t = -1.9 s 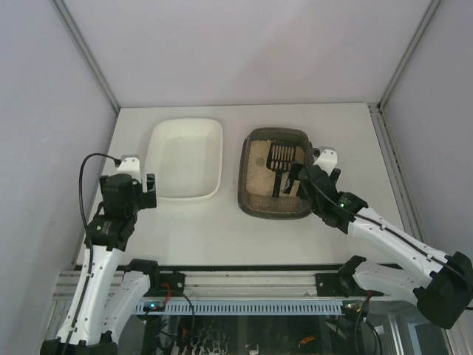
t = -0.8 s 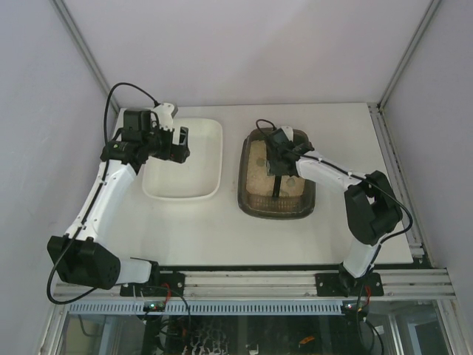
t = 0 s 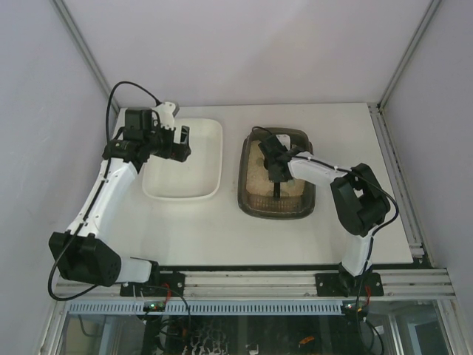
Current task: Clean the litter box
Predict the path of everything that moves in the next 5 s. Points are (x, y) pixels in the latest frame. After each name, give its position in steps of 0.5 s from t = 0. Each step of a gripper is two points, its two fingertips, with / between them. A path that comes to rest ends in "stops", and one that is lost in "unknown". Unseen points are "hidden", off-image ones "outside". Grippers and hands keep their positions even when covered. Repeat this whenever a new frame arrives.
black slotted litter scoop: (279, 163) (279, 147) (266, 153) (255, 162) (251, 166) (255, 164) (258, 157) (287, 158) (284, 157) (275, 157) (268, 160)
robot's left gripper: (166, 145)/(190, 151) (190, 127)/(208, 136) (226, 138)/(240, 145) (239, 142)/(251, 148) (249, 153)/(249, 153) (250, 156)/(250, 157) (254, 150)/(254, 150) (232, 135)/(247, 140) (217, 150)/(238, 143) (227, 168)/(247, 158) (231, 173)/(250, 162)
robot's right gripper: (278, 179)/(279, 179) (281, 164)/(284, 164) (270, 171)/(273, 170) (259, 180)/(262, 179) (257, 182)/(260, 181) (260, 195)/(274, 192) (258, 192)/(259, 192) (277, 192)/(279, 193) (282, 183)/(284, 183) (270, 183)/(271, 183) (268, 189)/(269, 189)

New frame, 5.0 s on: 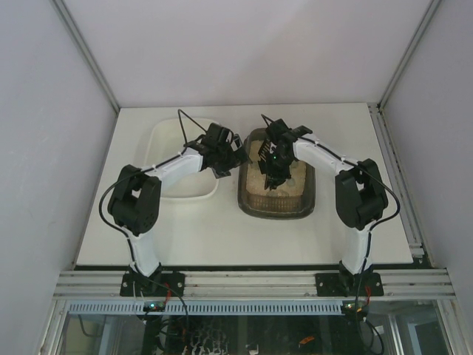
black slotted litter scoop: (268, 160) (267, 162) (261, 166) (260, 168) (260, 170) (257, 171) (253, 171) (256, 173) (261, 173) (273, 174) (280, 160)
robot's left gripper: (231, 173)/(250, 162) (232, 172)/(251, 161) (232, 169)/(251, 157) (233, 169)/(252, 157) (233, 168)/(252, 157) (234, 168)/(252, 157) (232, 173)/(251, 162) (231, 171)/(249, 160) (231, 171)/(250, 160) (213, 149)/(233, 141) (164, 154)/(189, 154)
robot's right gripper: (267, 189)/(269, 189) (269, 194)/(271, 194) (262, 197)/(263, 197) (261, 196)/(263, 197) (257, 196)/(258, 197) (258, 201)/(259, 201) (258, 205)/(260, 204) (252, 198)/(253, 199) (260, 197)/(261, 198) (267, 202)/(268, 203) (263, 192)/(264, 192)

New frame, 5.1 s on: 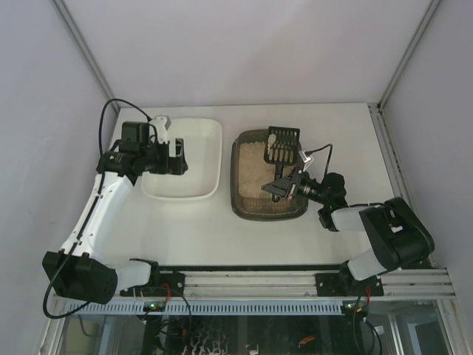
black slotted litter scoop: (281, 155) (278, 157) (278, 159) (272, 161) (259, 153) (228, 135) (198, 160) (206, 151) (255, 137) (274, 150) (282, 166)
grey litter clump: (272, 139) (272, 155) (271, 159) (263, 155) (259, 149) (225, 137) hidden hidden (221, 180) hidden hidden
small grey litter clump: (269, 148) (266, 157) (266, 160) (263, 161) (262, 160) hidden hidden hidden (211, 172) hidden hidden
robot's left gripper: (162, 165)/(186, 167) (157, 179)/(181, 180) (159, 181)/(182, 182) (159, 182)/(182, 183) (157, 182)/(181, 183) (136, 164)/(159, 163) (130, 170)/(151, 164) (130, 169)/(151, 164) (142, 166)/(164, 164) (206, 182)/(227, 182) (217, 183)/(238, 179)
robot's right gripper: (261, 186)/(262, 186) (259, 187)/(259, 187) (256, 184)/(256, 184) (256, 187)/(256, 188) (261, 185)/(262, 186) (225, 171)/(226, 171) (212, 188)/(213, 188) (225, 180)/(227, 179) (256, 159)/(258, 159) (288, 206)/(290, 206) (297, 209)/(299, 208)

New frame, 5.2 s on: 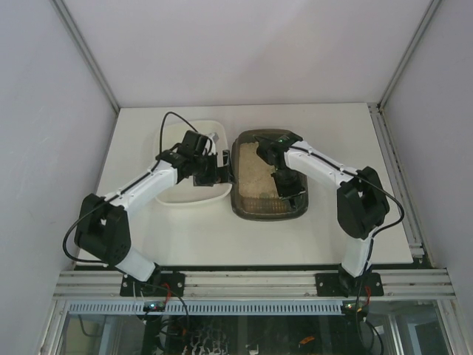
black slotted litter scoop: (285, 173) (285, 170) (286, 167) (287, 165) (284, 164) (280, 164) (279, 169) (276, 167) (272, 164) (268, 159) (268, 155)
grey litter clump: hidden hidden hidden hidden hidden hidden (271, 174) (268, 168) (265, 160) (261, 155) (261, 154)
robot's left gripper: (214, 184)/(235, 182) (190, 195)/(211, 192) (169, 192)/(191, 189) (163, 189)/(185, 186) (167, 167)/(189, 166) (180, 165)/(203, 166) (177, 166)/(200, 166) (172, 170)/(196, 172) (160, 176)/(185, 179) (156, 181)/(182, 185) (154, 182)/(180, 185)
robot's right gripper: (294, 208)/(296, 208) (294, 202)/(296, 202) (294, 201)/(296, 200) (288, 200)/(289, 199) (282, 197)/(284, 197) (272, 193)/(273, 194) (274, 198)/(276, 199) (273, 202)/(274, 203) (264, 191)/(265, 192) (258, 183)/(259, 184) (254, 184)/(254, 184)

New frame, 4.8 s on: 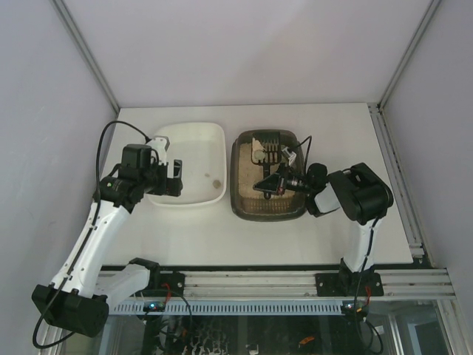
black slotted litter scoop: (266, 156) (273, 152) (273, 152) (269, 157) (270, 157) (275, 157) (273, 156) (261, 141) (249, 125) (252, 123) (261, 125)
grey litter clump: (259, 155) (265, 154) (269, 153) (274, 159) (272, 157) (269, 157) (268, 158) (255, 144) (242, 131) (230, 147) (219, 174)
robot's left gripper: (155, 182)/(181, 185) (155, 183)/(181, 186) (156, 184)/(181, 187) (156, 184)/(182, 188) (156, 184)/(182, 188) (157, 184)/(182, 188) (156, 184)/(181, 187) (144, 182)/(169, 178) (138, 177)/(163, 171) (130, 173)/(156, 167) (127, 173)/(153, 167)
robot's right gripper: (254, 185)/(254, 185) (257, 179)/(257, 179) (258, 177)/(258, 178) (257, 183)/(256, 183) (254, 187)/(254, 188) (267, 187)/(268, 188) (262, 191)/(262, 191) (265, 183)/(265, 184) (244, 166)/(245, 166) (228, 185)/(230, 184) (236, 182)/(238, 181)

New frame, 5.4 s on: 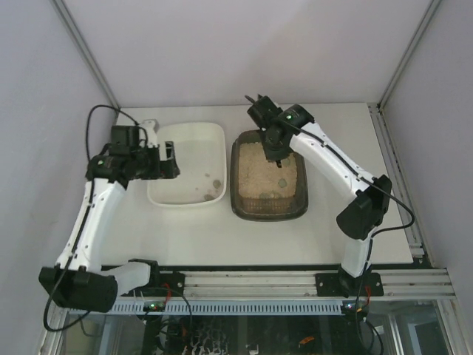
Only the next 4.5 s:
black slotted litter scoop: (269, 128) (268, 157) (272, 168) (279, 165) (283, 162) (282, 160) (276, 159) (278, 167) (277, 174) (276, 172)
robot's left gripper: (152, 172)/(178, 171) (190, 167)/(213, 166) (208, 177)/(232, 174) (201, 172)/(225, 170) (195, 170)/(219, 169) (193, 171)/(218, 169) (193, 171)/(218, 169) (193, 171)/(217, 170) (184, 173)/(209, 177) (172, 187)/(194, 199)
robot's right gripper: (274, 161)/(276, 161) (282, 193)/(284, 193) (292, 198)/(294, 197) (296, 195)/(298, 194) (289, 193)/(291, 193) (278, 187)/(280, 187) (268, 186)/(269, 186) (269, 194)/(270, 194) (269, 202)/(270, 203) (267, 200)/(268, 200)

